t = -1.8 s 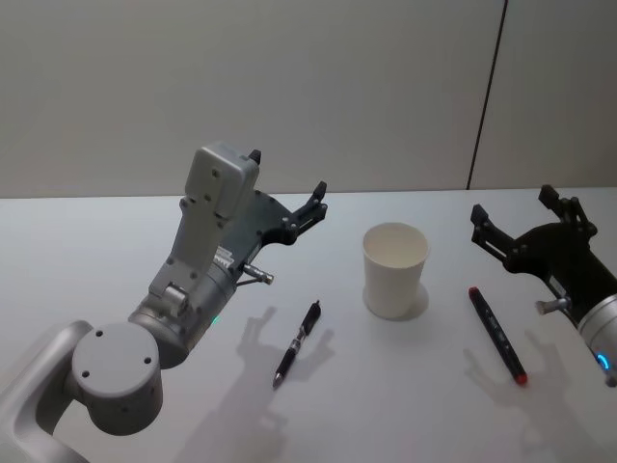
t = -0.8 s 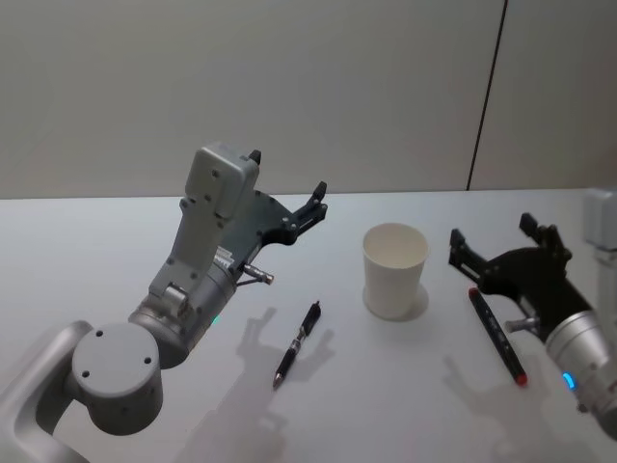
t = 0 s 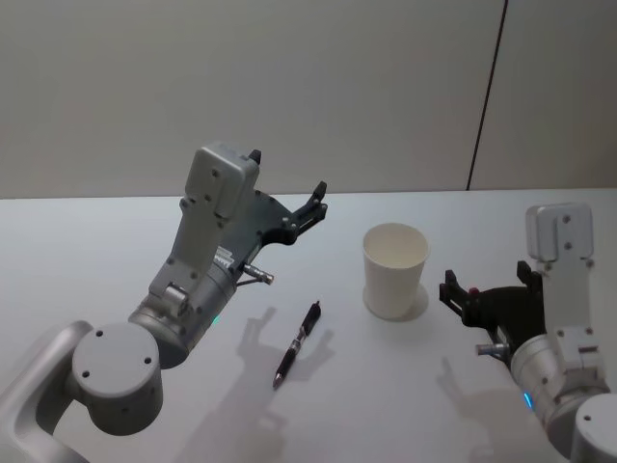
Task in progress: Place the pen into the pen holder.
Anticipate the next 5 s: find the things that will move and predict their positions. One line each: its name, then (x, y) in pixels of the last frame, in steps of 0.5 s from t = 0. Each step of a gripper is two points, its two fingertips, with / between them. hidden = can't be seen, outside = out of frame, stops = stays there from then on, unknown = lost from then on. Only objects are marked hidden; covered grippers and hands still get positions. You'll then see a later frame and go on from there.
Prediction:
black marker with red ends: (497, 336) (497, 336) (497, 336) (497, 336) (497, 336) (497, 336) (497, 336) (495, 336) (486, 337) (479, 316) (466, 275)
robot's right gripper: (447, 279)/(516, 268) (446, 282)/(512, 274) (452, 283)/(515, 275) (460, 294)/(521, 286) (467, 311)/(526, 304) (464, 324)/(522, 318) (467, 332)/(515, 327) (474, 335)/(499, 332) (475, 334)/(485, 333) (469, 317)/(479, 315) (463, 276)/(474, 275)

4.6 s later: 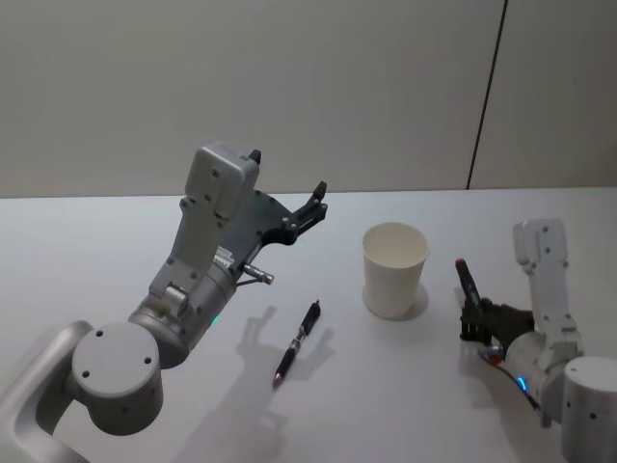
black marker with red ends: (477, 311) (464, 266) (449, 222) (436, 196) (424, 179) (407, 175) (393, 174) (393, 184) (392, 194) (384, 236) (377, 268)
robot's right gripper: (468, 309)/(479, 308) (460, 266)/(471, 264) (441, 220)/(452, 218) (423, 186)/(435, 183) (413, 173)/(425, 170) (395, 167)/(407, 163) (380, 171)/(391, 166) (381, 182)/(391, 177) (381, 190)/(392, 186) (373, 196)/(397, 185) (362, 202)/(412, 180)

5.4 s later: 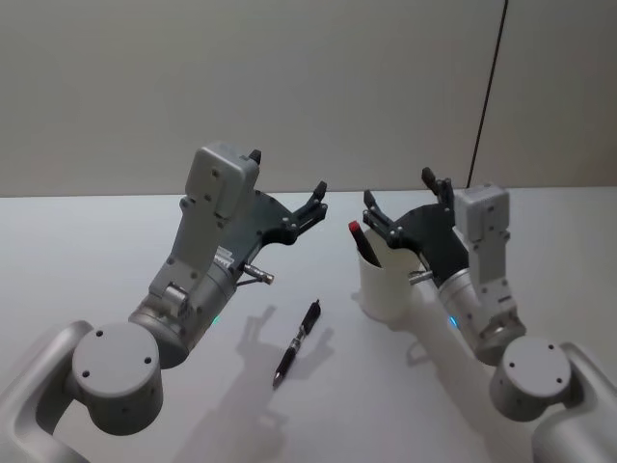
robot's left gripper: (256, 163)/(318, 194) (256, 163)/(318, 194) (256, 163)/(318, 194) (256, 163)/(318, 194) (256, 163)/(318, 194) (256, 164)/(317, 195) (243, 180)/(306, 207) (237, 218)/(298, 236) (251, 265)/(309, 279) (279, 309)/(332, 324) (279, 337)/(331, 355)
robot's right gripper: (365, 198)/(420, 175) (396, 190)/(456, 171) (443, 193)/(509, 179) (485, 215)/(555, 206) (508, 228)/(579, 220) (514, 231)/(586, 224) stops

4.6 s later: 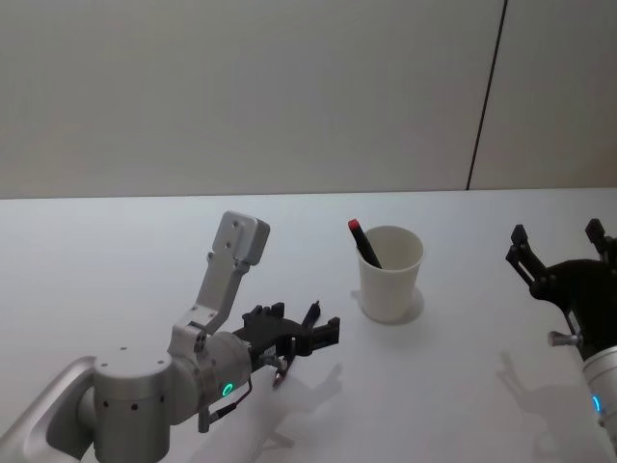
black ballpoint pen: (297, 344) (297, 344) (297, 344) (297, 344) (297, 344) (292, 343) (286, 342) (277, 315) (266, 270) (267, 224) (283, 185)
robot's left gripper: (281, 315)/(334, 331) (277, 341)/(329, 360) (268, 353)/(320, 374) (265, 357)/(309, 375) (270, 363)/(290, 371) (274, 371)/(281, 374) (271, 372)/(278, 375) (259, 345)/(266, 348) (246, 299)/(254, 303) (238, 254)/(247, 258) (256, 216)/(264, 221)

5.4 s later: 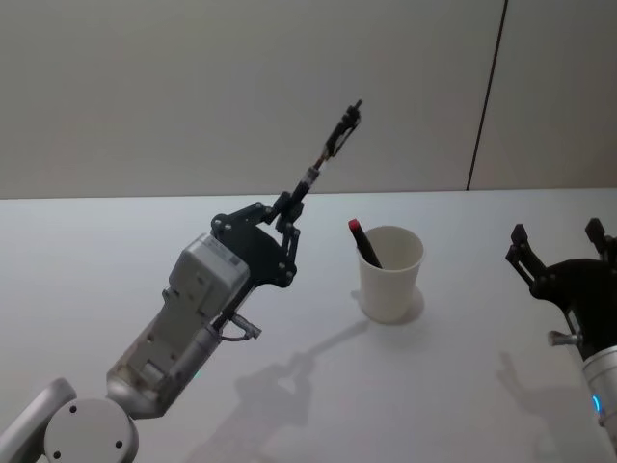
black ballpoint pen: (315, 170) (348, 185) (364, 196) (357, 200) (352, 199) stops
robot's left gripper: (285, 204)/(293, 210) (320, 211)/(327, 218) (334, 228)/(341, 236) (324, 228)/(331, 236) (321, 228)/(328, 236) stops
robot's right gripper: (516, 233)/(589, 226) (516, 233)/(589, 226) (516, 233)/(589, 226) (516, 233)/(589, 226) (501, 239)/(572, 228) (464, 254)/(530, 235) (423, 265)/(482, 238) (396, 249)/(450, 222) (378, 234)/(431, 206) (370, 210)/(423, 183) (360, 187)/(413, 161)

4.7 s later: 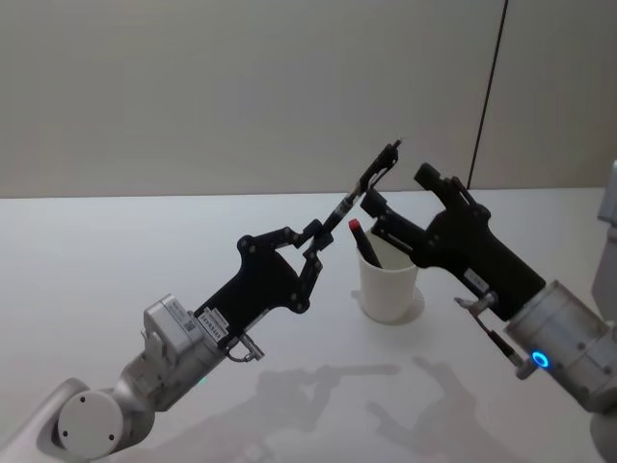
black ballpoint pen: (351, 200) (351, 200) (351, 198) (351, 196) (355, 192) (361, 186) (370, 179) (394, 167) (431, 157) (453, 168) (442, 186)
robot's left gripper: (319, 228)/(326, 236) (319, 228)/(326, 236) (319, 228)/(326, 236) (319, 228)/(326, 236) (319, 228)/(326, 235) (312, 215)/(340, 245) (300, 203)/(351, 258) stops
robot's right gripper: (367, 199)/(419, 172) (357, 180)/(404, 157) (357, 171)/(380, 159) (363, 164)/(372, 159) (364, 157)/(373, 153) (367, 153)/(376, 149) (372, 149)/(381, 145) (394, 138)/(404, 134) (432, 126)/(443, 122) (453, 137)/(465, 134) (432, 170)/(442, 166)

